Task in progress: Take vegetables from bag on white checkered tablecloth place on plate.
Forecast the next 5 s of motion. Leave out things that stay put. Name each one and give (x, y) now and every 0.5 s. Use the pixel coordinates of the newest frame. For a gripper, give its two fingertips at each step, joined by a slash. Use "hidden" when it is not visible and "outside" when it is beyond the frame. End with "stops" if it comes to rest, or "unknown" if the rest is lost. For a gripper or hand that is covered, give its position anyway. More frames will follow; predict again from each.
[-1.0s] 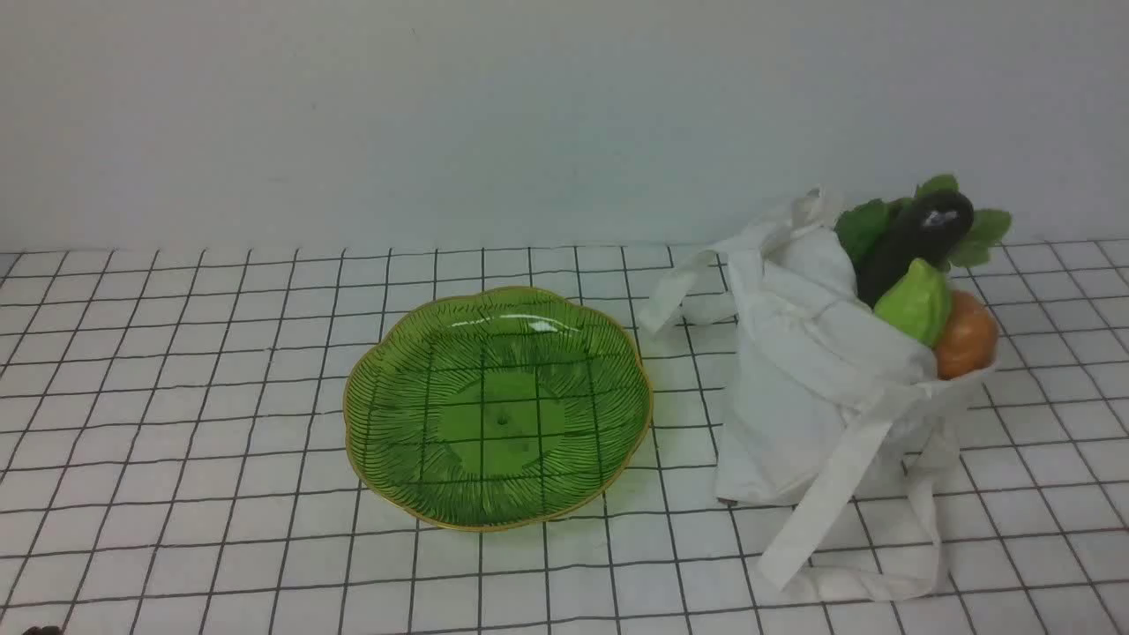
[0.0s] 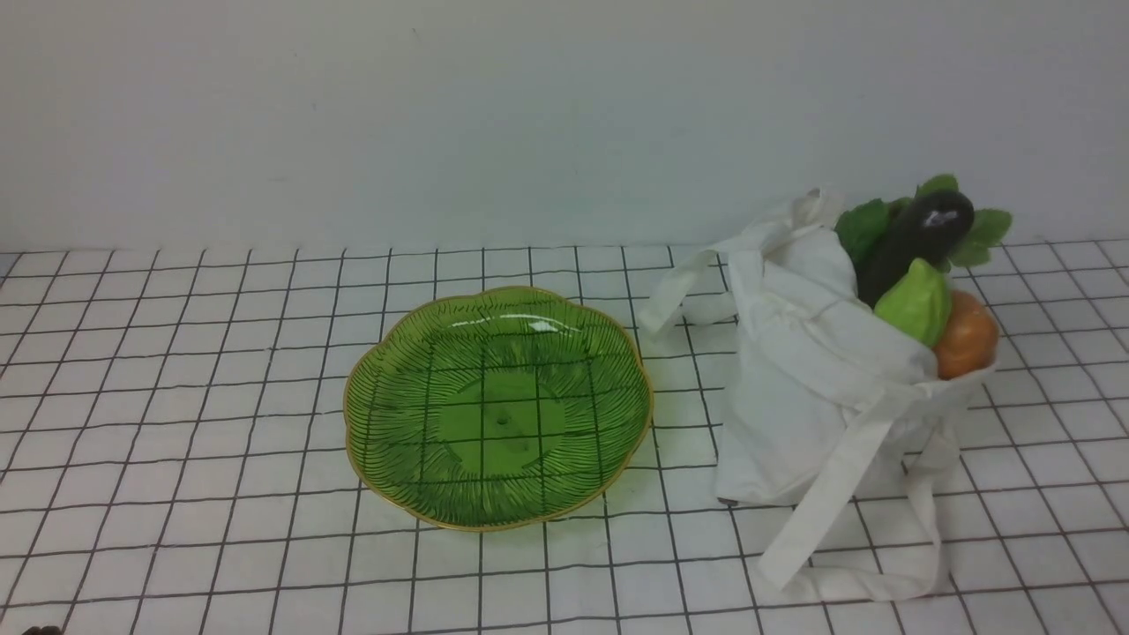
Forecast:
light green cucumber: (903, 319) (903, 319) (903, 319) (903, 319) (903, 319) (900, 323) (922, 305) (970, 205) (696, 293) (504, 386) (484, 431)
robot's right gripper: outside outside outside (1062, 299)/(1072, 299) (921, 273)/(990, 273) (874, 275)/(935, 271) (918, 242)/(956, 234) (989, 134)/(1033, 121) (710, 149)/(745, 134) (470, 322)/(503, 306) (438, 355)/(503, 320)

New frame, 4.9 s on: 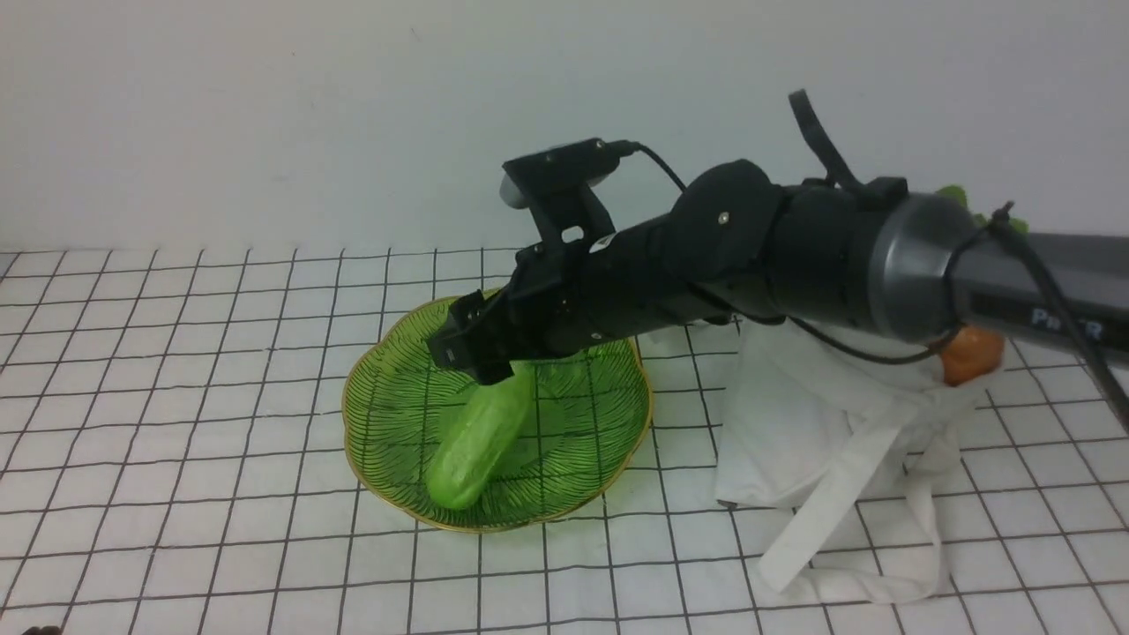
light green cucumber: (482, 437) (495, 407) (512, 405) stops
robot's right gripper: (437, 352)/(495, 324) (639, 160)/(675, 141) outside outside outside outside outside outside stops

